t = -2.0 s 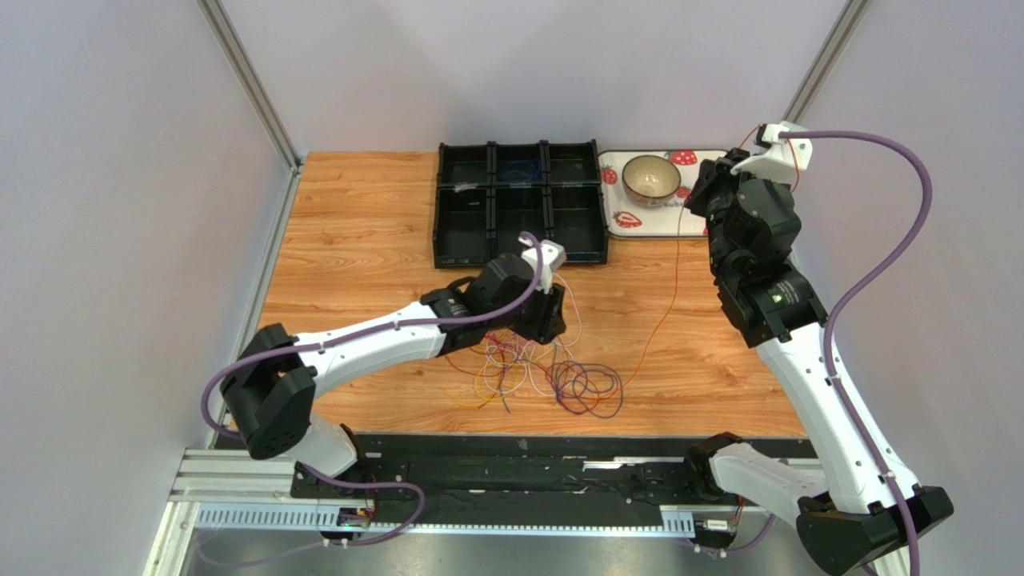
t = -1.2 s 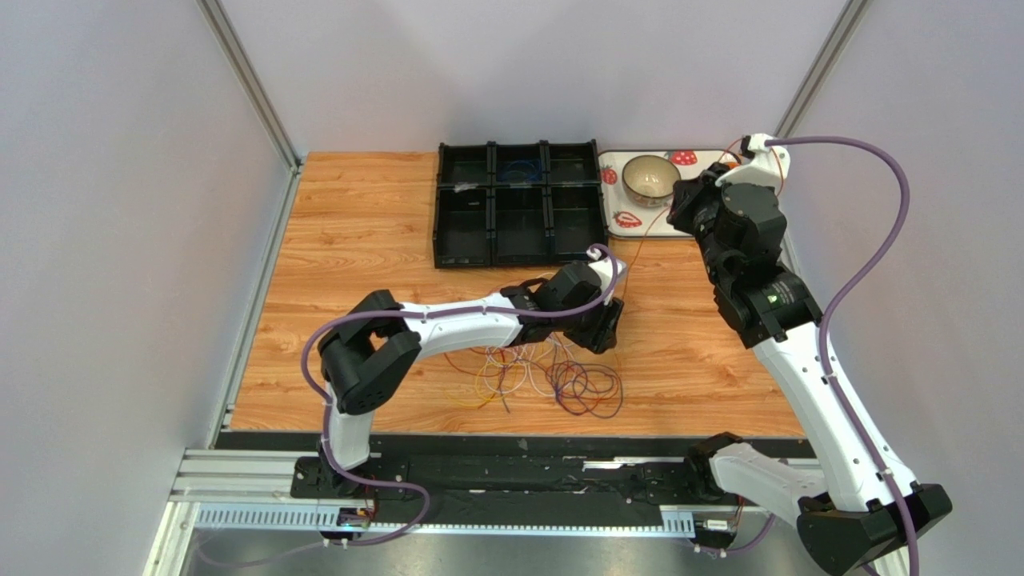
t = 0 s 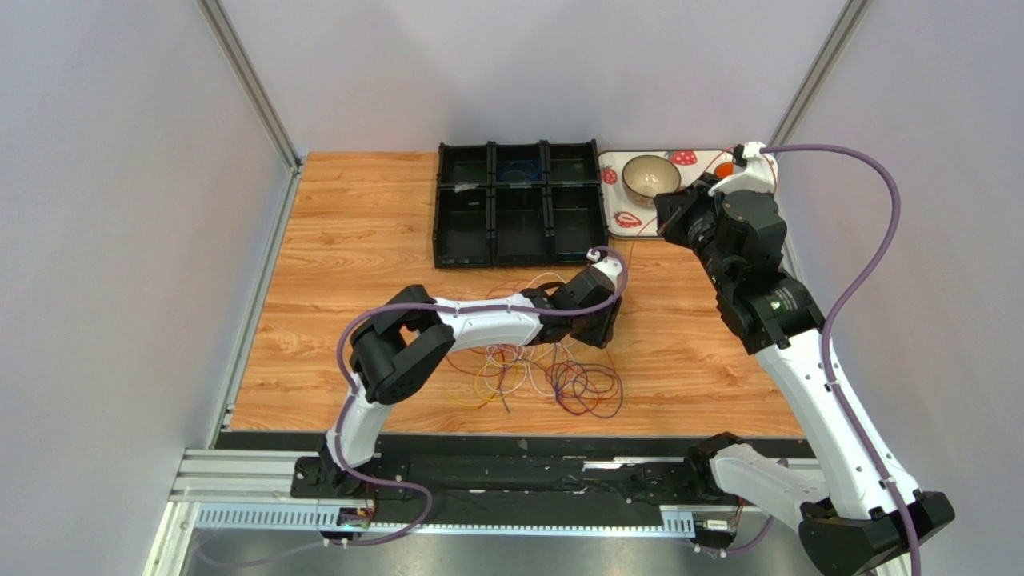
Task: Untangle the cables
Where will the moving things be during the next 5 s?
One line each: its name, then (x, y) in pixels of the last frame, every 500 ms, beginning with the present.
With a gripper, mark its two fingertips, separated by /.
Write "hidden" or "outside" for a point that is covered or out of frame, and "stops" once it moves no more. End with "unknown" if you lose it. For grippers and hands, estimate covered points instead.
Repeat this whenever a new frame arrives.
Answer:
orange cable: (606, 336) (606, 336) (606, 333) (605, 237) (565, 214) (540, 210) (518, 203) (504, 199) (506, 204) (504, 194) (470, 166)
blue cable: (586, 387) (586, 387) (586, 387) (586, 300) (553, 299) stops
left gripper: (610, 344)/(600, 349) (608, 344)/(603, 346) (608, 328)/(603, 330) (610, 184)/(606, 187) (579, 147)/(576, 150) (557, 143)/(554, 147) (531, 143)/(528, 146) (515, 148)/(512, 151) (513, 155)/(510, 158) (504, 142)/(501, 146) (442, 118)/(437, 121)
right gripper: (658, 229)/(661, 232) (658, 229)/(661, 232) (658, 229)/(661, 232) (653, 229)/(656, 232) (608, 229)/(611, 232) (578, 210)/(581, 214) (549, 192)/(552, 195) (530, 189)/(533, 193) (526, 195)/(530, 198) (526, 198)/(530, 202) (525, 210)/(531, 217)

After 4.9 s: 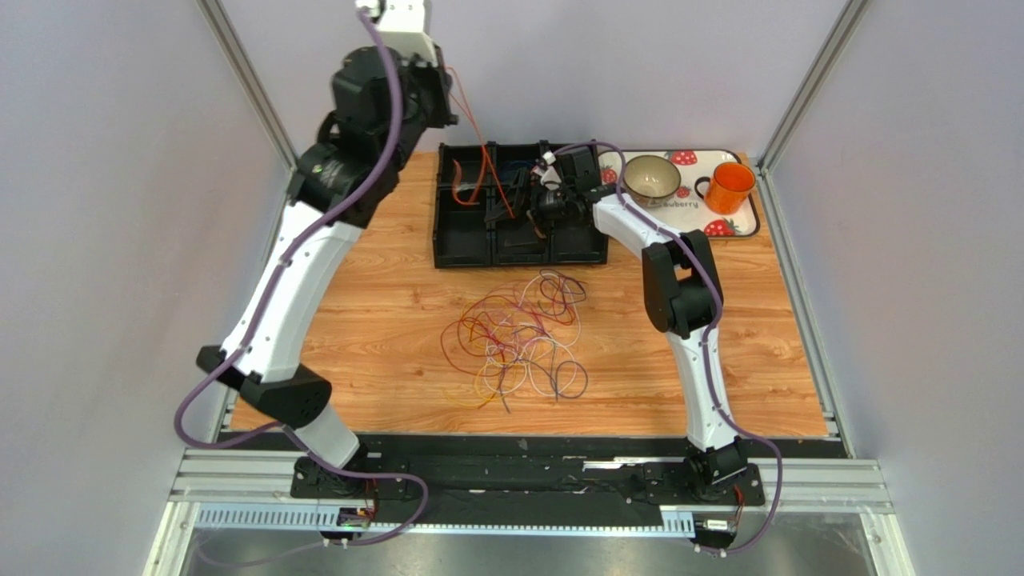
orange cable: (482, 163) (373, 191) (359, 180) (451, 130) (477, 144) (478, 121) (497, 143) (514, 182) (521, 195) (530, 198) (531, 199)
left gripper: (453, 117)/(448, 120) (353, 130)/(347, 133) (334, 121)/(329, 124) (420, 80)/(416, 83) (446, 74)/(441, 77) (443, 64)/(438, 68) (461, 68)/(457, 72) (490, 99)/(486, 104) (511, 142)/(508, 145) (521, 160)/(517, 163) (527, 159)/(518, 170)
right gripper: (526, 210)/(531, 216) (509, 211)/(524, 229) (516, 222)/(541, 246) (564, 247)/(592, 269) (584, 266)/(616, 287) (584, 269)/(618, 290) (583, 271)/(618, 291) (582, 276)/(618, 294) (582, 280)/(618, 298) stops

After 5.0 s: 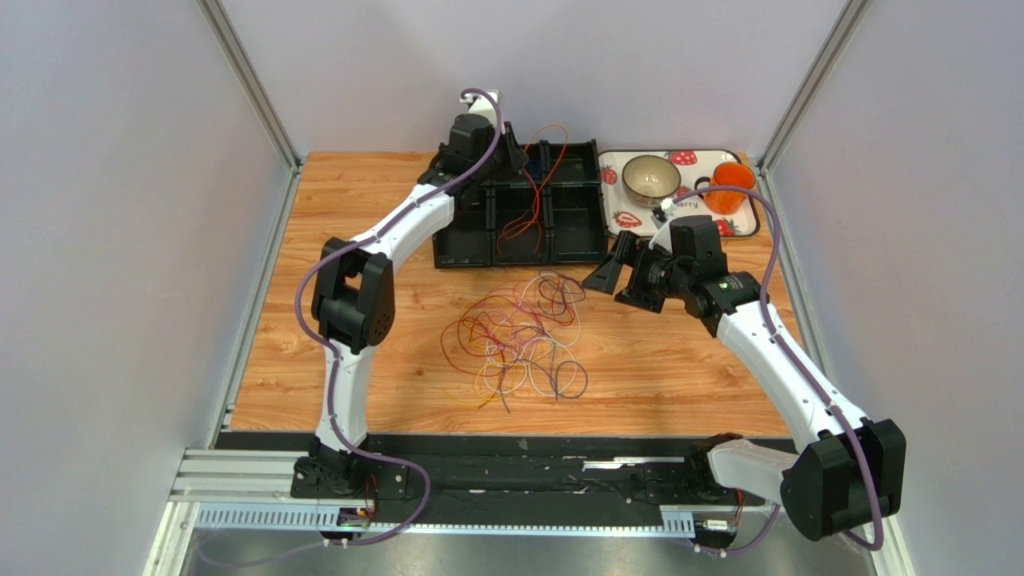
orange cable: (531, 198) (517, 215) (509, 217) (507, 217) (508, 220) (509, 222) (509, 222) (509, 222) (522, 228) stops
left gripper: (528, 158)/(518, 170) (511, 169)/(499, 177) (450, 220)/(437, 233) (377, 293)/(366, 314) (366, 318)/(354, 340) stops
right gripper: (582, 285)/(618, 299) (580, 274)/(613, 291) (543, 237)/(572, 250) (492, 200)/(517, 214) (474, 190)/(499, 206) (469, 187)/(491, 202) (472, 189)/(489, 202) (478, 196)/(484, 202) (515, 198)/(519, 202) (520, 203)/(523, 207) (520, 208)/(523, 211)

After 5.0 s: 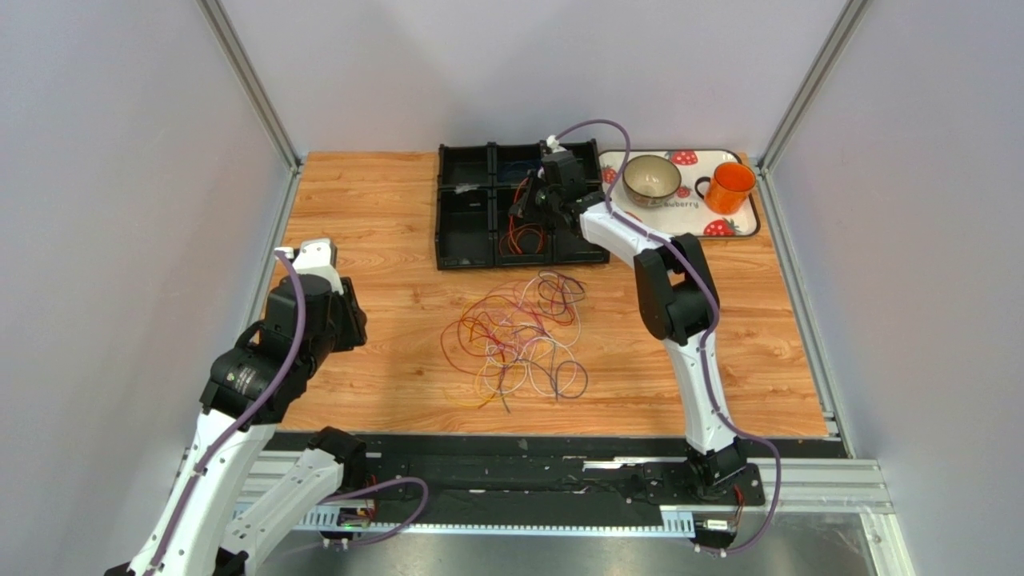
orange cable: (525, 229) (519, 230) (517, 232) (514, 231) (506, 229) stops
right gripper: (520, 208)/(523, 211) (517, 214)/(520, 217) (508, 218)/(518, 223) (507, 208)/(527, 213) (530, 216)/(553, 220) (551, 255)/(575, 257) (489, 231)/(511, 233) (464, 224)/(485, 226) (462, 227)/(480, 227) stops

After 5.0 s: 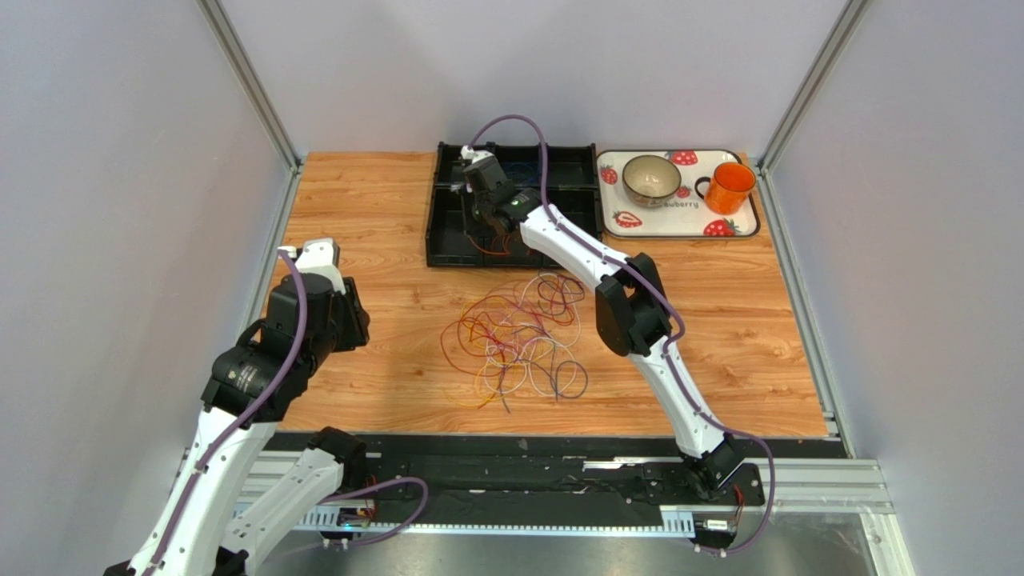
orange cable: (502, 230) (515, 234) (518, 224) (520, 227) (520, 228) (525, 230) (532, 232) (524, 234) stops
left gripper: (368, 322)/(355, 342) (368, 322)/(355, 342) (368, 322)/(355, 342) (368, 322)/(355, 342) (368, 322)/(355, 342) (368, 322)/(355, 342) (368, 322)/(355, 342) (366, 322)/(354, 342) (375, 319)/(362, 339) (433, 318)/(417, 331) (456, 325)/(439, 331)
right gripper: (467, 229)/(472, 229) (493, 219)/(497, 219) (518, 193)/(523, 194) (516, 210)/(521, 212) (520, 219)/(525, 221) (525, 226)/(530, 227) (518, 217)/(536, 220) (517, 194)/(539, 197) (543, 218)/(566, 222) (554, 261)/(576, 264) (560, 295)/(581, 298)

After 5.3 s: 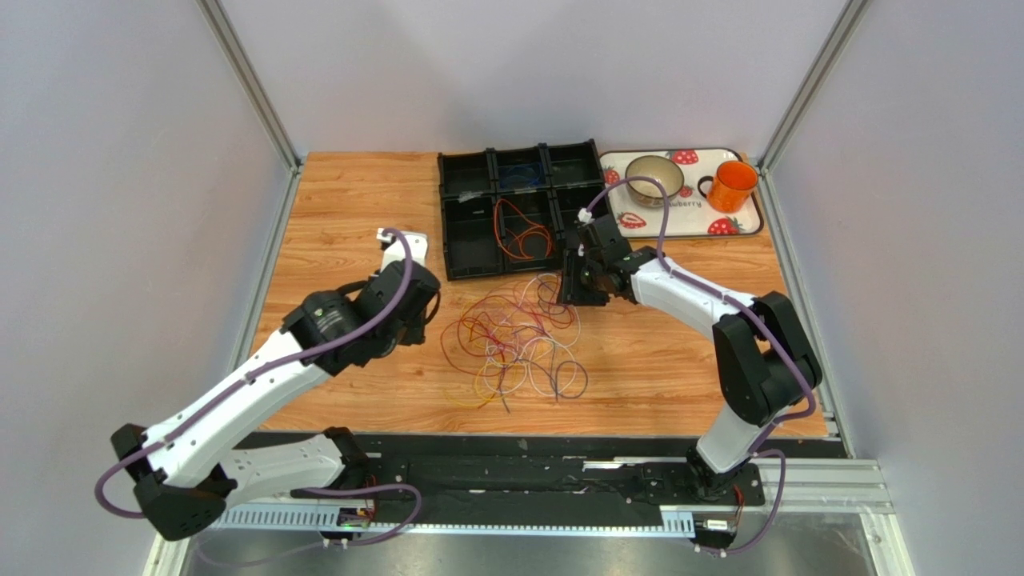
blue cable: (554, 299) (554, 299) (554, 299) (550, 299) (549, 293) (532, 249) (536, 211) (532, 151) (535, 157) (558, 132) (552, 150)
left gripper: (426, 336)/(408, 342) (411, 349)/(394, 355) (410, 352)/(392, 357) (407, 354)/(389, 358) (406, 354)/(389, 358) (404, 354)/(387, 359) (394, 357)/(377, 362) stops
right gripper: (560, 301)/(579, 304) (560, 304)/(579, 306) (569, 293)/(584, 301) (571, 299)/(576, 302) (571, 279)/(576, 282) (553, 233)/(558, 236) (567, 190)/(571, 194) (571, 103)/(574, 108) (563, 95)/(566, 99) (575, 106)/(578, 109) (581, 115)/(584, 118)

